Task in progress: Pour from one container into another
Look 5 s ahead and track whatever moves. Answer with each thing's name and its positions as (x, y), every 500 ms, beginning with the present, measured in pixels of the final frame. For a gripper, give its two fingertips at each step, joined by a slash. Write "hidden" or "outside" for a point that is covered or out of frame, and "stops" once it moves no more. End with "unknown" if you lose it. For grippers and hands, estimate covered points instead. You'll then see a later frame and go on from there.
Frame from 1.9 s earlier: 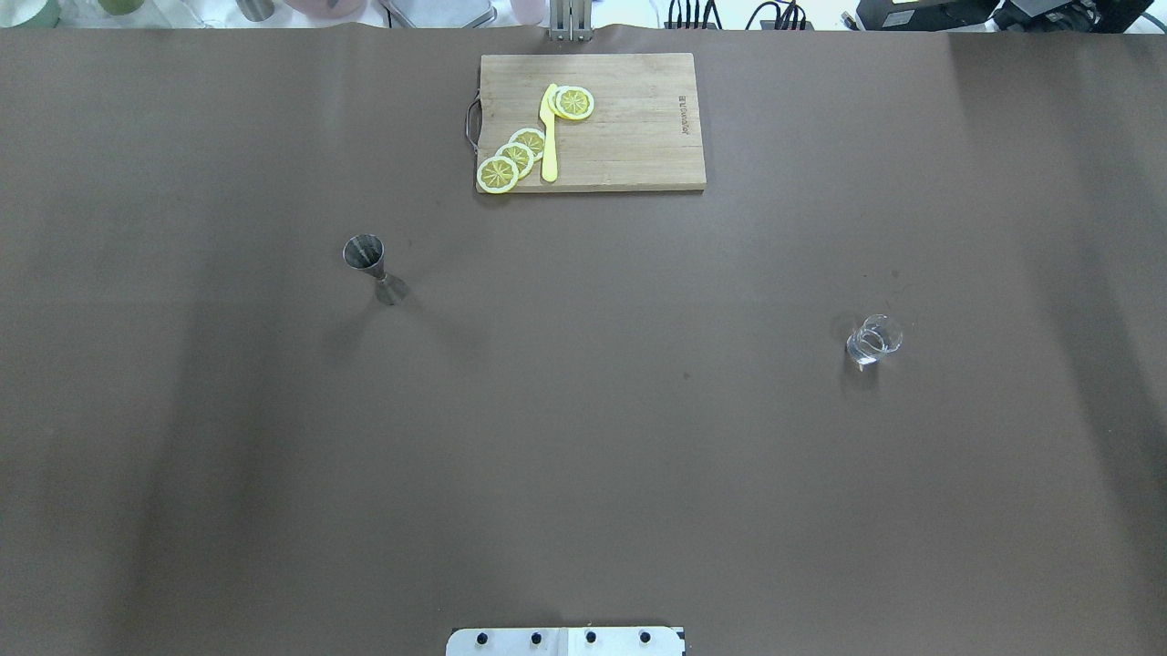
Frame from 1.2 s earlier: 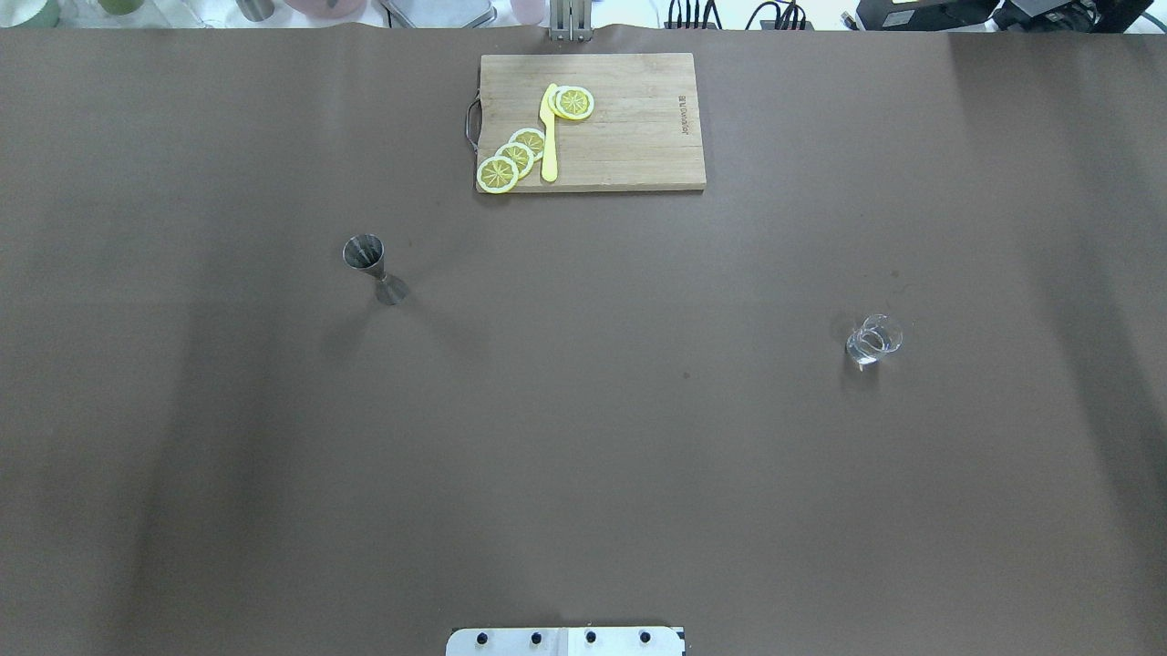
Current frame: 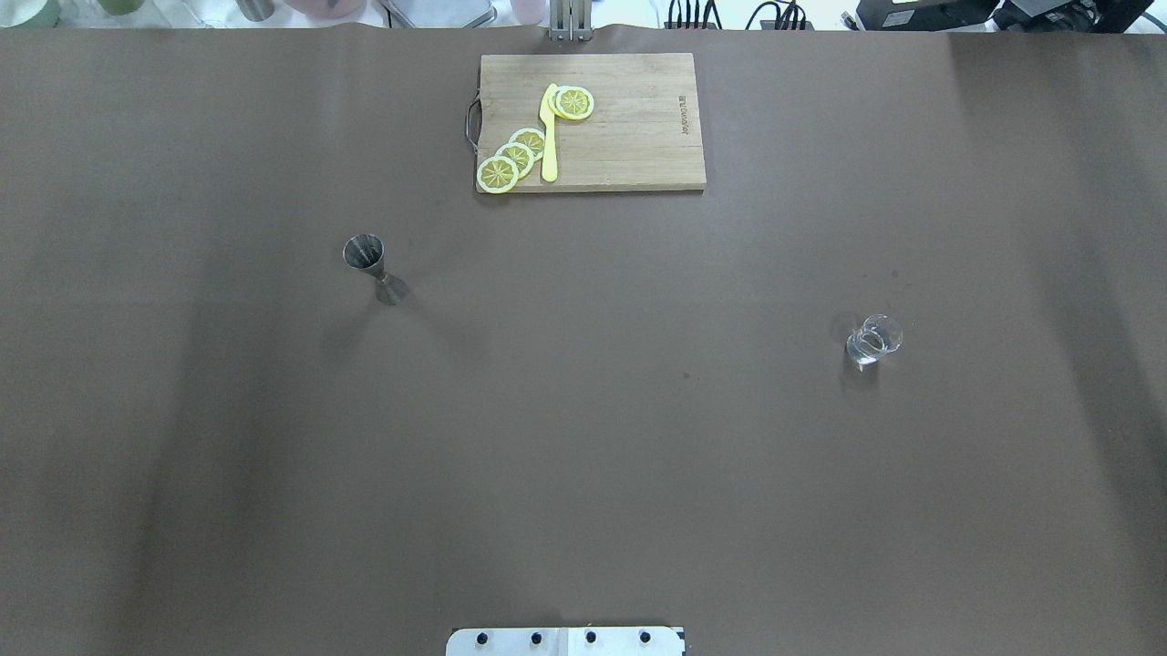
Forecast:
robot's left gripper: outside outside outside outside outside outside outside outside (5, 185)/(57, 230) (143, 220)/(195, 266) (194, 283)/(250, 332)
robot's right gripper: outside outside outside outside outside outside outside (1135, 207)/outside (1021, 236)/(1056, 198) (990, 264)/(1017, 218) (989, 302)/(1008, 247)

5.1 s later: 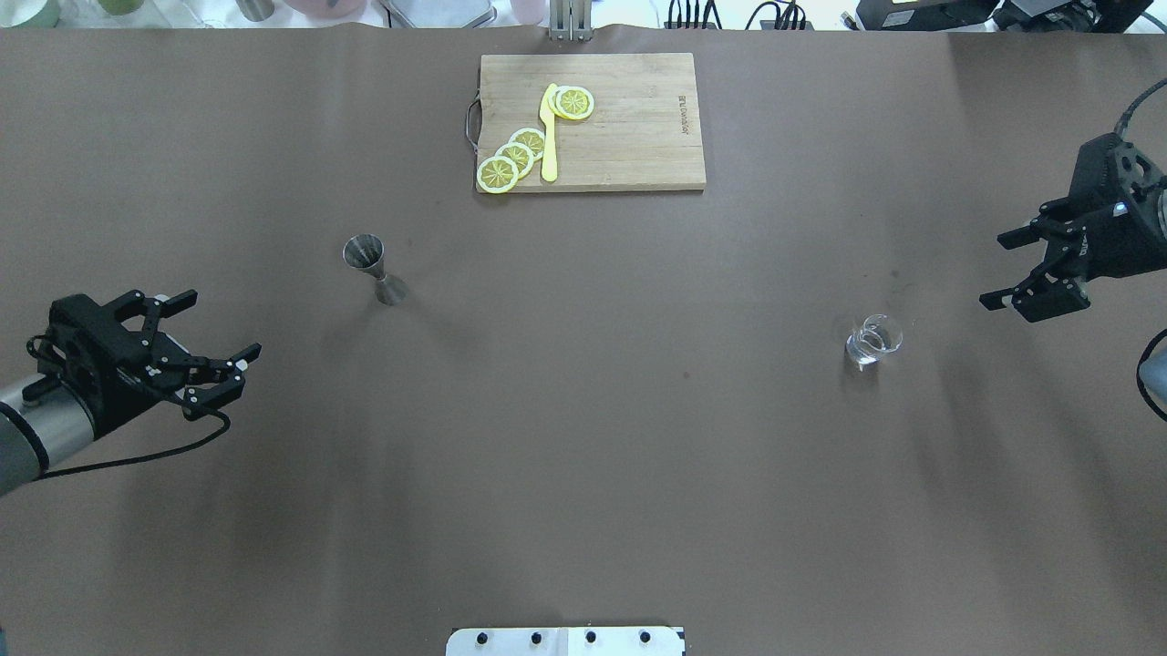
robot's left gripper: (200, 298)/(258, 347) (206, 351)/(275, 394) (225, 367)/(302, 395) (253, 362)/(332, 387) (273, 343)/(350, 355) (281, 322)/(355, 324) (311, 319)/(383, 319) (333, 306)/(403, 305) (339, 276)/(407, 273) (340, 261)/(400, 258) (361, 259)/(388, 258)
robot's right gripper: (989, 314)/(1006, 257) (985, 350)/(996, 289) (991, 361)/(996, 298) (994, 350)/(991, 282) (969, 338)/(963, 273) (936, 353)/(925, 289) (922, 361)/(910, 296) (904, 369)/(891, 306) (893, 381)/(879, 318) (891, 385)/(877, 325) (885, 388)/(872, 332)

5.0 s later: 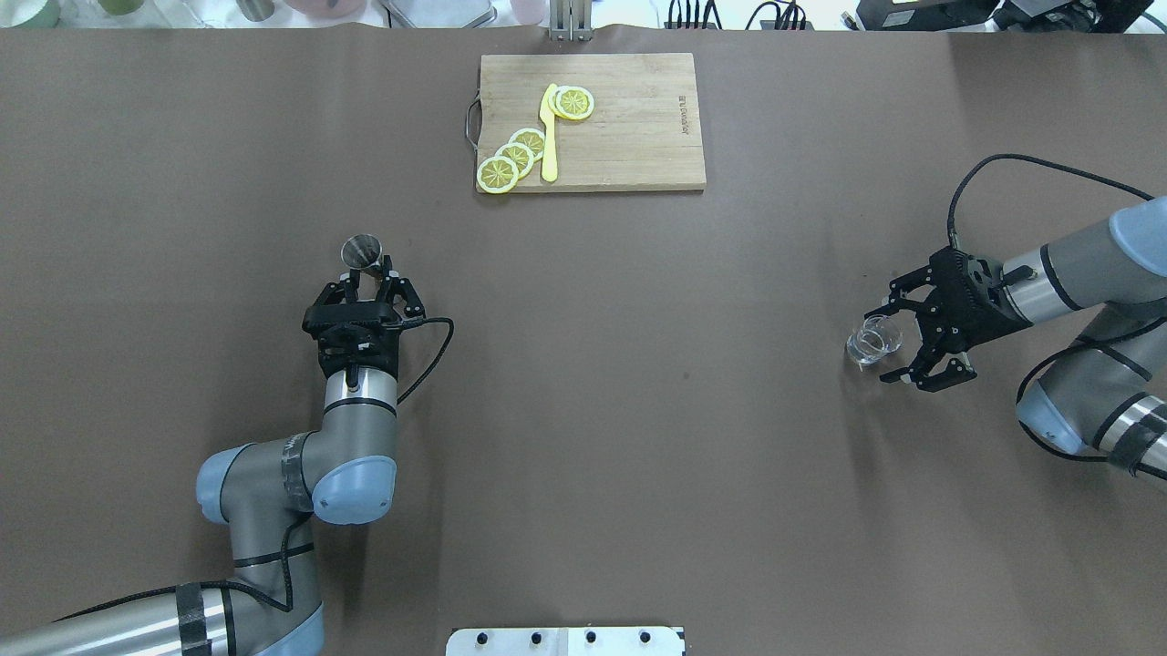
steel jigger: (370, 268) (378, 251) (411, 239) (445, 228) (480, 217) (486, 224) (484, 224) (492, 278) (516, 293) (566, 291) (622, 287)
small clear glass measuring cup: (873, 341) (873, 341) (884, 324) (895, 304) (906, 285) (914, 260) (920, 223) (933, 204) (935, 198) (914, 199) (883, 203)
robot's left gripper: (358, 260)/(389, 258) (374, 248)/(390, 249) (386, 212)/(404, 215) (421, 210)/(439, 214) (473, 216)/(491, 222) (478, 221)/(495, 229) (477, 223)/(494, 230) (488, 268)/(504, 275) (516, 301)/(531, 309) (554, 266)/(570, 276) (617, 283)/(632, 294)
robot's right gripper: (886, 387)/(873, 331) (880, 388)/(867, 336) (874, 383)/(864, 340) (877, 356)/(870, 323) (899, 320)/(893, 286) (908, 293)/(901, 257) (911, 259)/(907, 221) (921, 243)/(921, 203) (925, 239)/(927, 198) (898, 251)/(902, 209) (866, 247)/(871, 206)

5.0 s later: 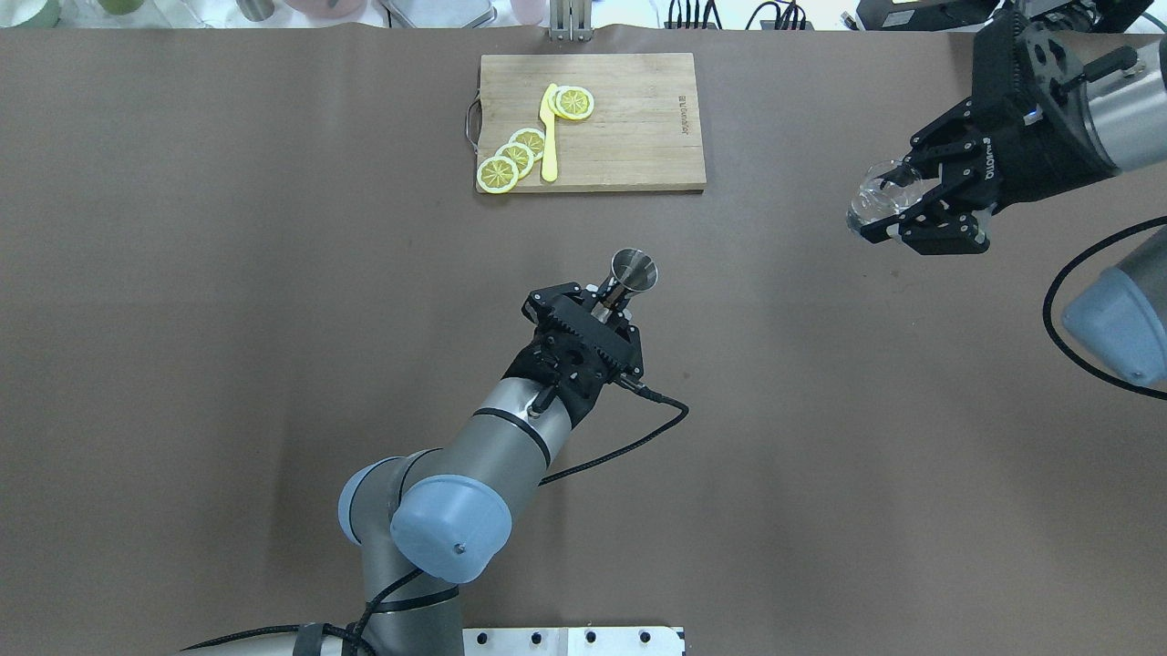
steel jigger: (620, 286) (645, 292) stops
small clear glass measuring cup: (886, 202) (840, 210) (818, 215) (787, 241) (766, 251) (753, 260) (748, 257) (721, 235) (684, 210) (678, 227) (692, 239)
robot's left gripper: (613, 282)/(627, 293) (639, 288)/(653, 299) stops
robot's right gripper: (870, 247)/(875, 205) (829, 263)/(835, 221) (808, 268)/(812, 225) (782, 293)/(783, 250) (766, 305)/(765, 261) (763, 315)/(760, 272) (760, 310)/(756, 267) (741, 289)/(735, 247) (707, 265)/(703, 224) (698, 279)/(692, 239) (715, 293)/(708, 252)

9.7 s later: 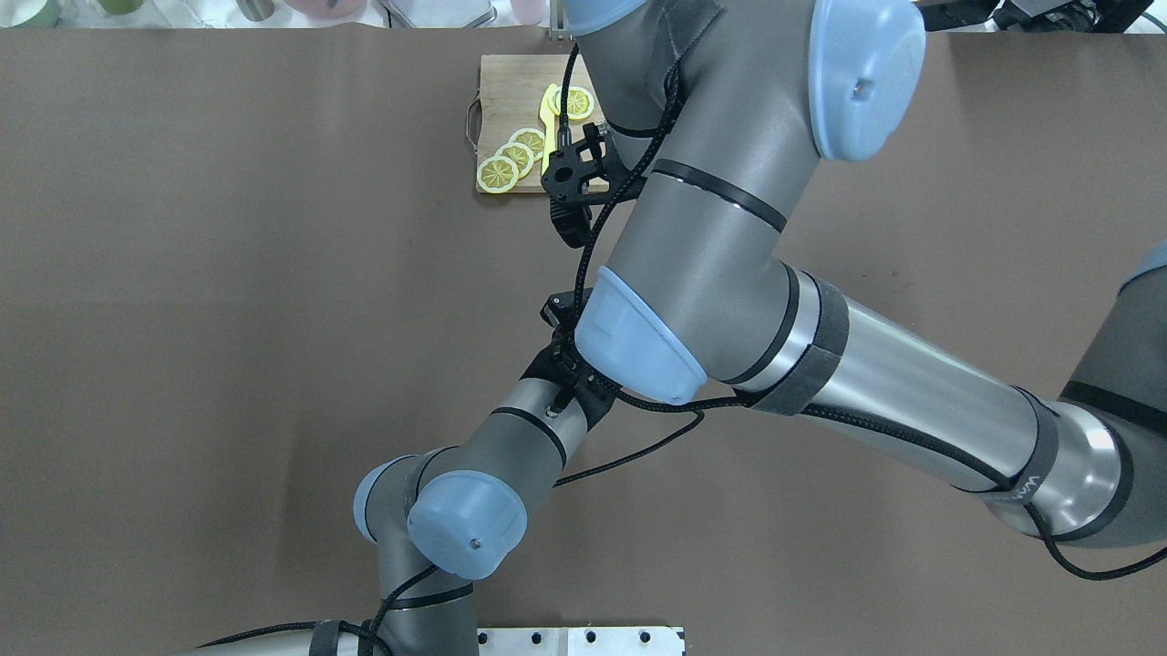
small clear glass measuring cup: hidden hidden hidden (732, 217) (793, 188) (838, 168) (879, 175) (906, 202) (926, 218) (941, 230) (954, 241)
robot's right gripper: (718, 316)/(710, 277) (718, 316)/(710, 277) (720, 297)/(713, 257) (758, 276)/(750, 234) (814, 245)/(805, 201) (847, 219)/(839, 175) (886, 225)/(879, 182) (902, 247)/(895, 207) (923, 261)/(914, 223) (942, 274)/(934, 236) (950, 281)/(942, 244)

